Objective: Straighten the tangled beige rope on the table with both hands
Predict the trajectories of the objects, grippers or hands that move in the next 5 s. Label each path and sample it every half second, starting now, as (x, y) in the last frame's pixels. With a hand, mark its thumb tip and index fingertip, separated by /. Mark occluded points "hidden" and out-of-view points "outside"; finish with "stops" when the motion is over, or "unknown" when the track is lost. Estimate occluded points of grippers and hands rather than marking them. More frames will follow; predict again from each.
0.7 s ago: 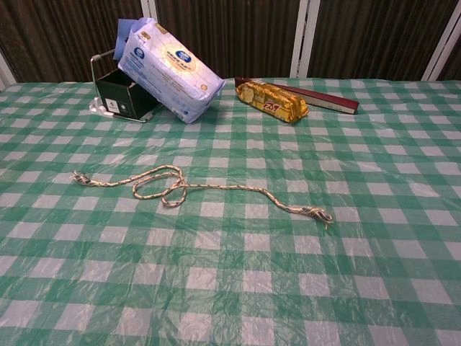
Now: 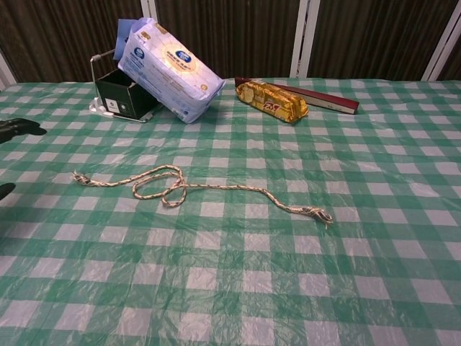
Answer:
beige braided rope: (196, 190) (196, 190) (196, 190) (196, 190) (196, 190) (195, 190) (193, 190) (191, 190) (191, 190) (194, 189) (209, 187)
left robot hand: (14, 185)/(45, 132) (63, 188)/(79, 169) (81, 187)/(89, 179) (91, 187)/(94, 183) (88, 183)/(91, 179) (83, 180)/(86, 177) (79, 180)/(82, 176) (75, 178)/(78, 175) (73, 176)/(75, 173) (67, 173)/(69, 170) (55, 168)/(57, 165)
right robot hand: outside outside outside outside outside (394, 202)/(377, 172) (361, 208)/(349, 186) (315, 216)/(310, 205) (314, 214)/(311, 207) (330, 202)/(328, 196) (371, 181)/(371, 175)

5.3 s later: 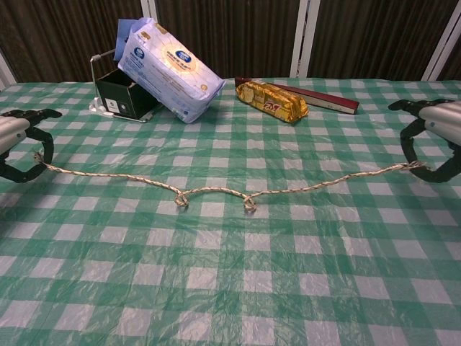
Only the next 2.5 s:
beige braided rope: (226, 186) (246, 182) (256, 182) (260, 196) stops
left robot hand: (45, 165)/(48, 162) (25, 169)/(28, 167) (30, 177)/(33, 174) (36, 185)/(39, 182) (33, 183)/(51, 148) outside

